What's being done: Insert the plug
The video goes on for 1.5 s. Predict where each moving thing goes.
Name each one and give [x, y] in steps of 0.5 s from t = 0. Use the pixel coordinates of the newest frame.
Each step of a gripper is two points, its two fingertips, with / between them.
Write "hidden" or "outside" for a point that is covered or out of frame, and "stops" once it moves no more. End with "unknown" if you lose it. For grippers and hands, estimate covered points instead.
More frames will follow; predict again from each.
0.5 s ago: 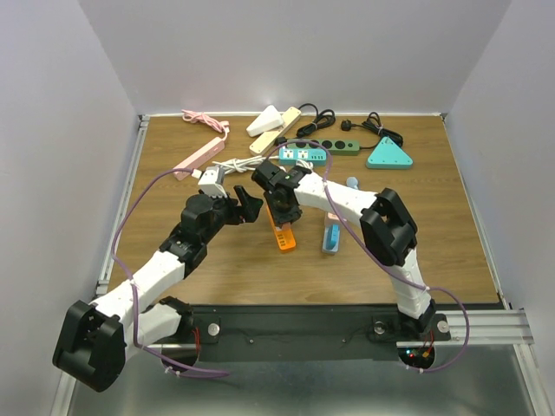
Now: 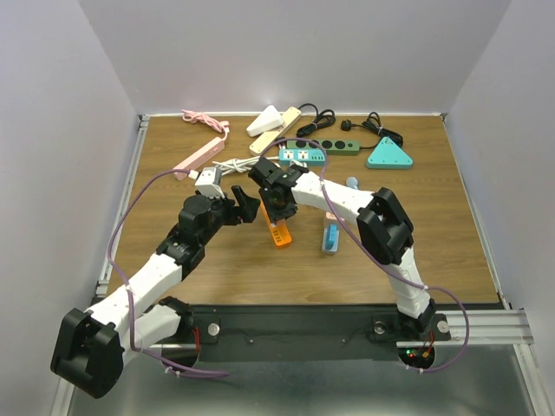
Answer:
robot's left gripper: [234, 201]/[258, 200] [229, 200]/[254, 199] [217, 194]/[245, 191] [201, 187]/[230, 182]
robot's right gripper: [273, 223]/[281, 220] [267, 220]/[287, 213] [282, 205]/[311, 196] [352, 175]/[383, 179]

